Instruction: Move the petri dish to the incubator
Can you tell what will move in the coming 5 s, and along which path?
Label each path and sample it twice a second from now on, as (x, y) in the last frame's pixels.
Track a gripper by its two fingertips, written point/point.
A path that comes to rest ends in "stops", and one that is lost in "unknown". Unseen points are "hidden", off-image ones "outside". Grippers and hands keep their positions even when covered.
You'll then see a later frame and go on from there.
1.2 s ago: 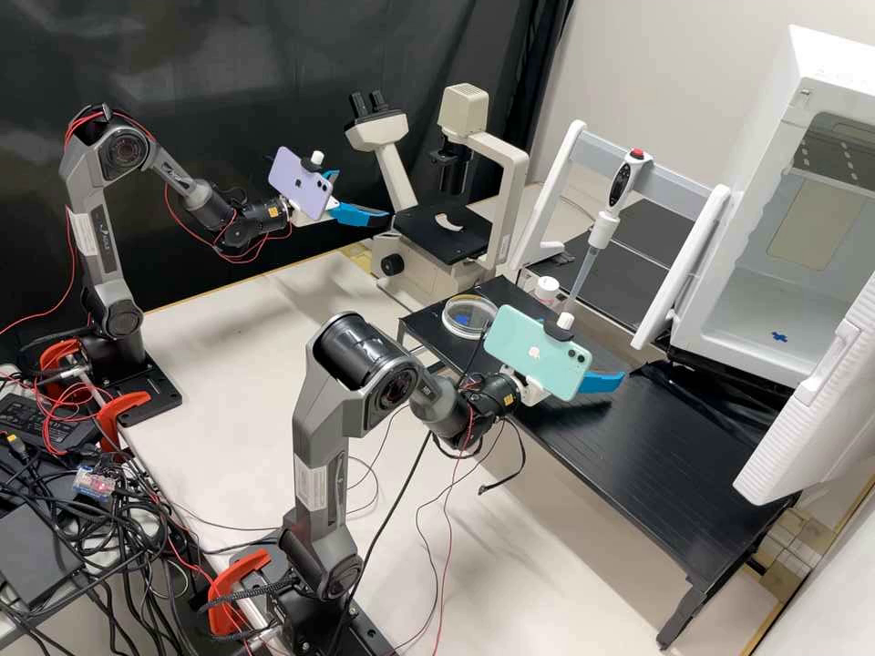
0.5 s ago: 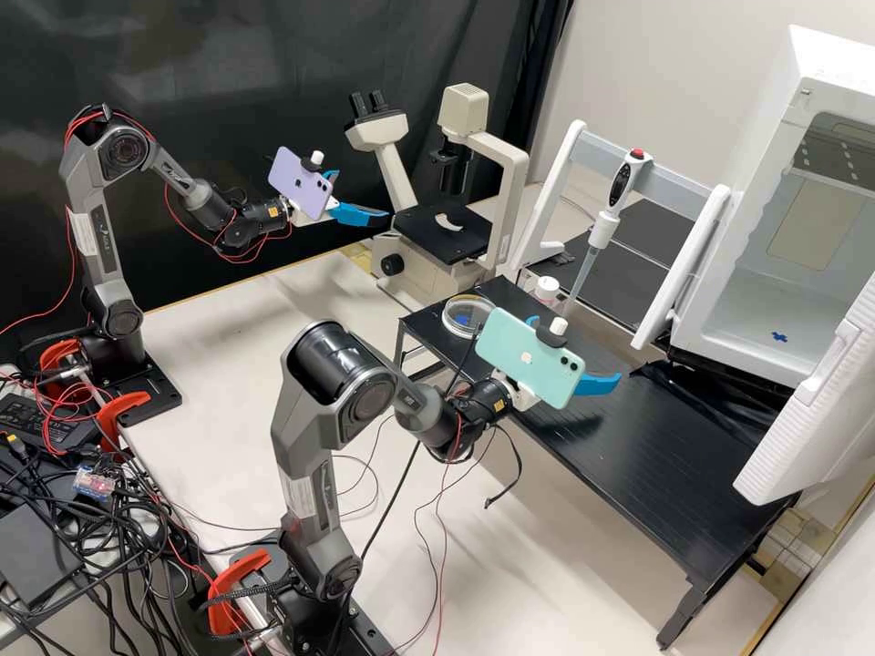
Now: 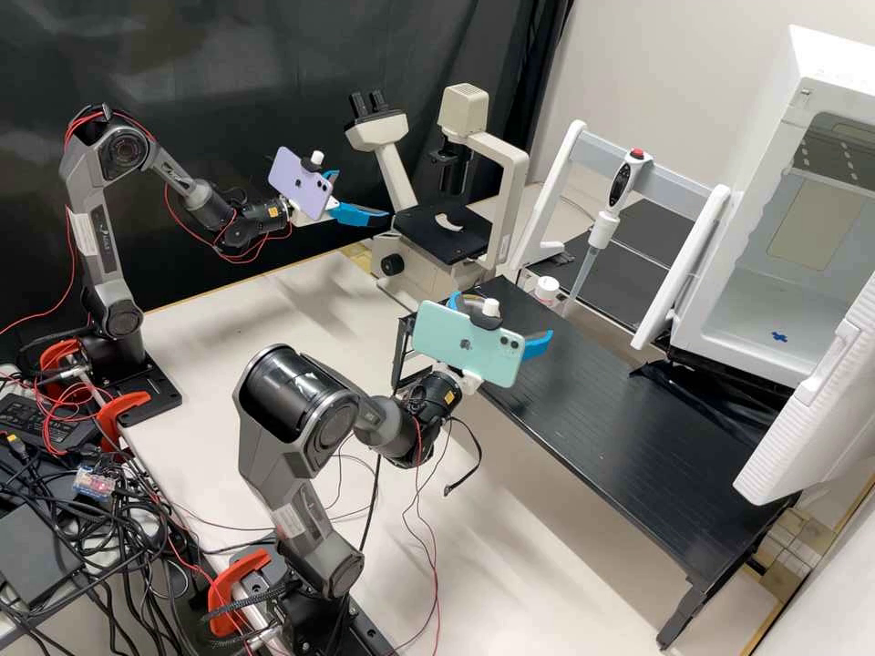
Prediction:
clear petri dish: (469, 316) (469, 316) (469, 316) (469, 316) (469, 316) (470, 316) (472, 316) (473, 316) (498, 326) (579, 340) (686, 351)
robot's right gripper: (555, 337)/(480, 300) (494, 318)/(416, 292) (499, 335)/(425, 310) (509, 330)/(436, 304) (501, 324)/(451, 307) (505, 327)/(456, 309) (507, 329)/(459, 310) (507, 329)/(459, 310) (510, 330)/(462, 311) (596, 367)/(550, 335) (709, 375)/(660, 333)

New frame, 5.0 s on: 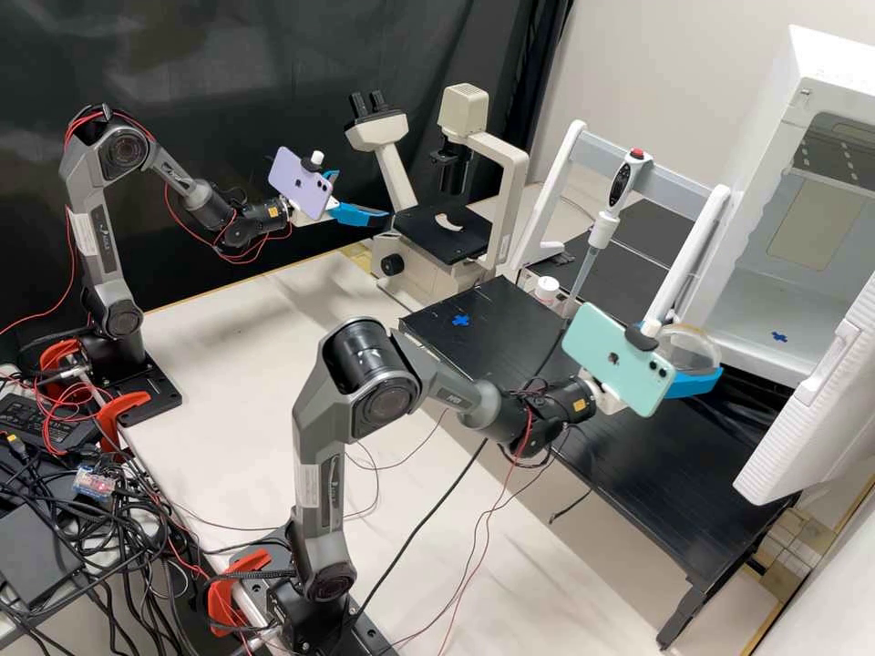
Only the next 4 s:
clear petri dish: (686, 351) (752, 358) (775, 351) (789, 338) stops
robot's right gripper: (709, 375)/(660, 333) (787, 382)/(738, 339) (833, 381)/(784, 341) (830, 358)/(780, 321) (824, 356)/(775, 320) (832, 368)/(760, 315) (836, 380)/(763, 324) (828, 394)/(754, 327) (729, 347)/(648, 287)

